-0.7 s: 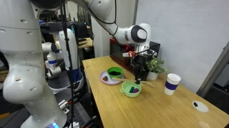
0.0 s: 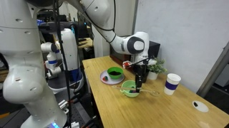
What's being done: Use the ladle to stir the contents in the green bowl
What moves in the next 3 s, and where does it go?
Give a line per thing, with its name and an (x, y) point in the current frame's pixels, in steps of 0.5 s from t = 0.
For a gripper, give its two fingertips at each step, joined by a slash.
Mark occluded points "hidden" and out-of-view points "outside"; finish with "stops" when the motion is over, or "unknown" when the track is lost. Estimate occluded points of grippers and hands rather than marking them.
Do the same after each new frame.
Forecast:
wooden ladle: (137, 90) (133, 95) (129, 99) (127, 103) (126, 106) (126, 108) (125, 109)
gripper: (138, 92)/(138, 91) (133, 98)/(133, 96) (129, 101)/(129, 99) (126, 104)/(126, 102) (126, 108)/(126, 106) (126, 109)/(126, 103) (129, 94)/(127, 85)

